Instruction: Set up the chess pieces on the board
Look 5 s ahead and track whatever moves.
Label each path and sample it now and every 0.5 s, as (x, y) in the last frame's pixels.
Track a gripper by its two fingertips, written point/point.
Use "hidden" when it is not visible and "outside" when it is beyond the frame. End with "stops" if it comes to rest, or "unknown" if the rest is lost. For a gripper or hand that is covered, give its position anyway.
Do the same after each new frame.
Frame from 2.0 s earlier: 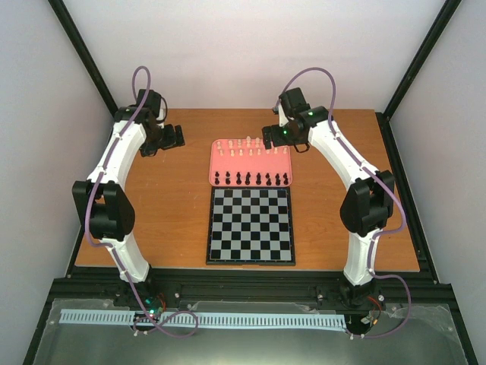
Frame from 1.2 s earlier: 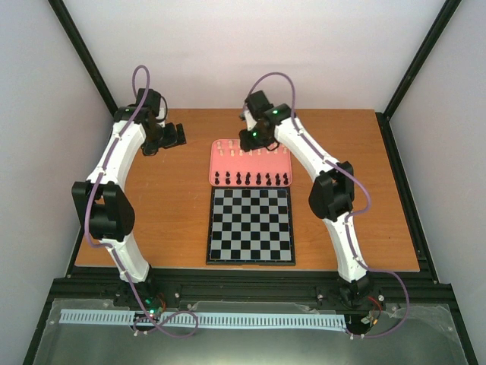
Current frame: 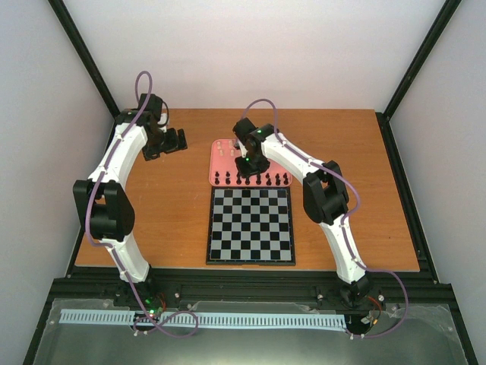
right gripper: (243, 176)/(252, 176) (243, 178)/(251, 177) (245, 179)/(251, 179) (245, 176)/(251, 176) (245, 172)/(251, 172) (249, 196)/(254, 195) (245, 238)/(250, 235) (243, 249)/(248, 247) (242, 251)/(247, 249) stops

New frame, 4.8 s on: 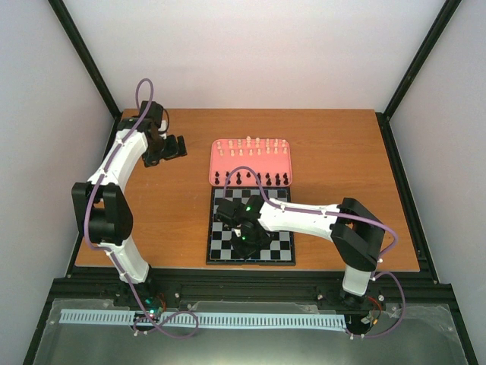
left gripper: (184, 153)/(154, 163) (184, 153)/(154, 164) (184, 154)/(154, 164) (184, 154)/(154, 164) (184, 154)/(154, 164) (184, 153)/(154, 164) (189, 156)/(159, 167) (180, 164)/(151, 178) (170, 170)/(141, 187) stops
right gripper: (243, 254)/(248, 252) (242, 254)/(249, 251) (243, 244)/(252, 241) (246, 224)/(255, 221) (254, 193)/(262, 191) (261, 170)/(270, 169) (261, 160)/(269, 159) (242, 161)/(250, 159) (227, 170)/(236, 167) (221, 179)/(229, 176) (214, 182)/(222, 179)

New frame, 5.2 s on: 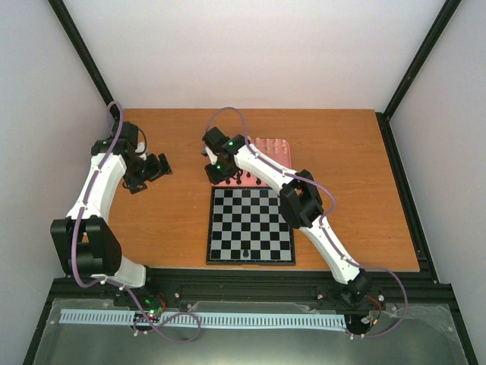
black chess rook: (217, 181) (217, 181) hidden hidden hidden hidden hidden hidden hidden hidden (215, 255)
right gripper: (213, 181)/(221, 178) (214, 181)/(221, 178) (215, 182)/(220, 179) (216, 179)/(221, 176) (217, 184)/(221, 181) (214, 238)/(218, 240) (211, 251)/(216, 254) (212, 252)/(217, 255) (213, 253)/(219, 257) (209, 250)/(216, 254) (213, 191)/(221, 187)

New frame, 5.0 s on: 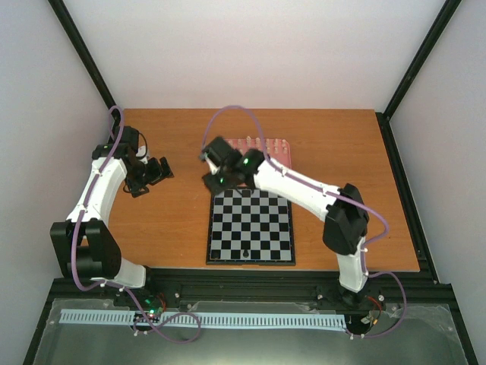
right gripper: (213, 192)/(220, 188) (220, 179)/(227, 176) (223, 181)/(231, 178) (224, 182)/(231, 179) (225, 182)/(230, 179) (224, 174)/(229, 172) (224, 194)/(228, 193) (223, 225)/(228, 225) (222, 252)/(227, 255) stops

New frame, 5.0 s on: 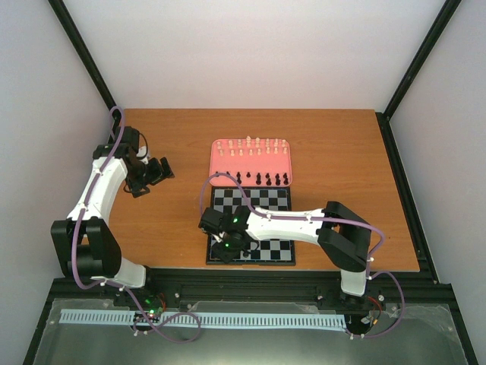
right gripper: (222, 253)/(229, 256) (220, 249)/(227, 253) (232, 182)/(240, 180) (233, 181)/(241, 179) (235, 182)/(241, 179) (235, 181)/(240, 179) (236, 194)/(240, 192) (236, 229)/(241, 230) (234, 249)/(238, 251) (232, 252)/(236, 255) (233, 253)/(238, 255)

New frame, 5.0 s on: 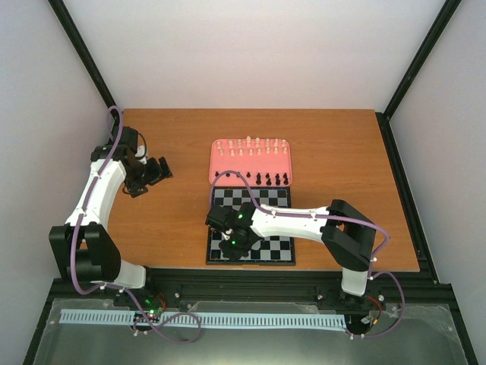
right gripper: (233, 253)/(238, 255) (233, 253)/(238, 255) (231, 251)/(238, 255) (240, 243)/(247, 246) (248, 251)/(256, 252) (245, 252)/(252, 252) (243, 252)/(250, 252) (249, 234)/(256, 233) (250, 185)/(257, 184) (251, 174)/(258, 172) (254, 182)/(262, 180)

